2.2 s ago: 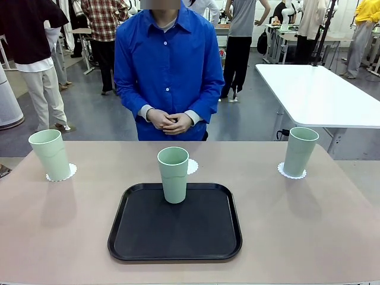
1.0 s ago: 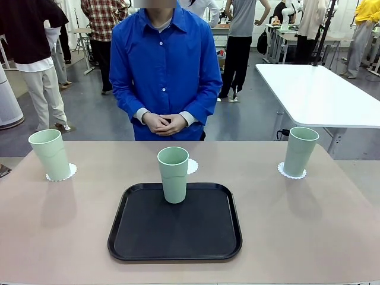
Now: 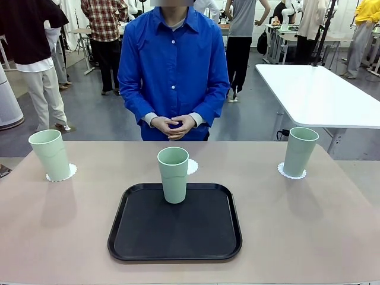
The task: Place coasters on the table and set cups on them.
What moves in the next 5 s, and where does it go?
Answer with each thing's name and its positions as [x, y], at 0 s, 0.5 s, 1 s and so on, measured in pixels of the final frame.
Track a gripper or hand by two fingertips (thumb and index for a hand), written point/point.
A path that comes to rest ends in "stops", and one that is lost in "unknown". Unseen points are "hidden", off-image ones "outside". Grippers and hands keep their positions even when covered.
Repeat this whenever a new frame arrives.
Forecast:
human hand on the left: [173, 120]/[178, 123] [173, 131]/[182, 137] [173, 131]/[181, 137] stops
human hand on the right: [172, 119]/[167, 130] [175, 130]/[172, 132] stops
robot's right gripper: outside [350, 108]/[347, 105] [262, 167]/[256, 184] [258, 175]/[252, 190] [254, 172]/[248, 188] [223, 152]/[223, 165] [221, 155]/[224, 170] [220, 155]/[222, 169] [219, 154]/[223, 169] [216, 157]/[219, 173] [209, 166]/[211, 183]

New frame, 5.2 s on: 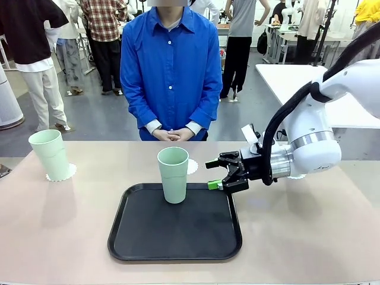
light green cup: [173, 175] [173, 175] [173, 175] [173, 175] [173, 175] [173, 175] [171, 175] [168, 176] [166, 177] [164, 167] [156, 134]
robot's right gripper: [207, 167]/[208, 185] [207, 166]/[209, 185] [202, 163]/[201, 181] [191, 174]/[190, 191] [188, 172]/[186, 189] [182, 175]/[181, 192] [175, 175]/[174, 193] [169, 177]/[168, 195] [165, 178]/[165, 193] [165, 173]/[163, 187] [152, 131]/[149, 146]

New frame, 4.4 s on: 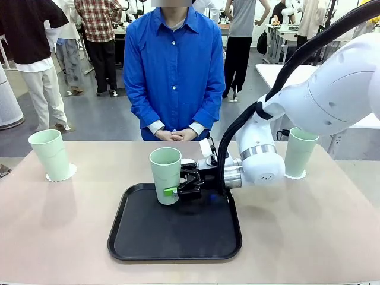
light green cup: [166, 175] [156, 136] [154, 128] [158, 116] [179, 102] [184, 99] [184, 104] [185, 113] [185, 122] [185, 126] [185, 132]
robot's right gripper: [165, 177]/[164, 191] [154, 139]/[152, 154] [150, 126]/[146, 141] [157, 124]/[153, 138] [183, 106]/[179, 114] [184, 105]/[179, 111] [184, 109]/[181, 116] [187, 121]/[186, 127] [182, 130]/[183, 137] [182, 131]/[184, 138] [183, 134]/[185, 143]

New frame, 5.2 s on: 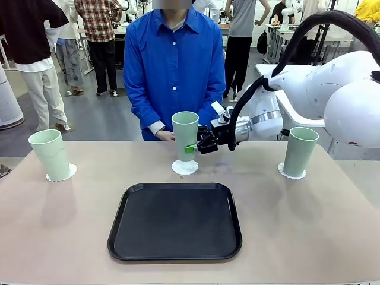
light green cup: [185, 135] [184, 138] [185, 144] [185, 147] [186, 148] stops
robot's right gripper: [183, 138]/[186, 148] [181, 142]/[185, 153] [181, 146]/[185, 157] [182, 150]/[186, 161] [183, 148]/[188, 161] [183, 145]/[188, 158] [184, 145]/[190, 156] [185, 147]/[192, 157] [188, 144]/[197, 153] [190, 140]/[198, 150] [193, 129]/[200, 140]

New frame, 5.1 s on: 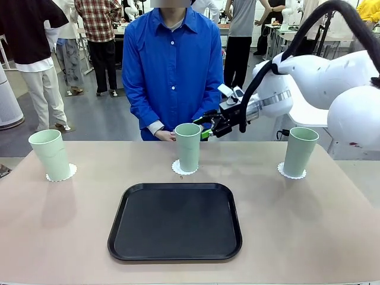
robot's right gripper: [195, 125]/[201, 135] [207, 105]/[208, 117] [224, 98]/[213, 113] [226, 111]/[210, 124] [223, 110]/[207, 124] [223, 110]/[207, 123] [236, 106]/[219, 120] [338, 111]/[308, 122] [342, 134]/[312, 139] [333, 135]/[313, 128] [371, 139]/[377, 111]

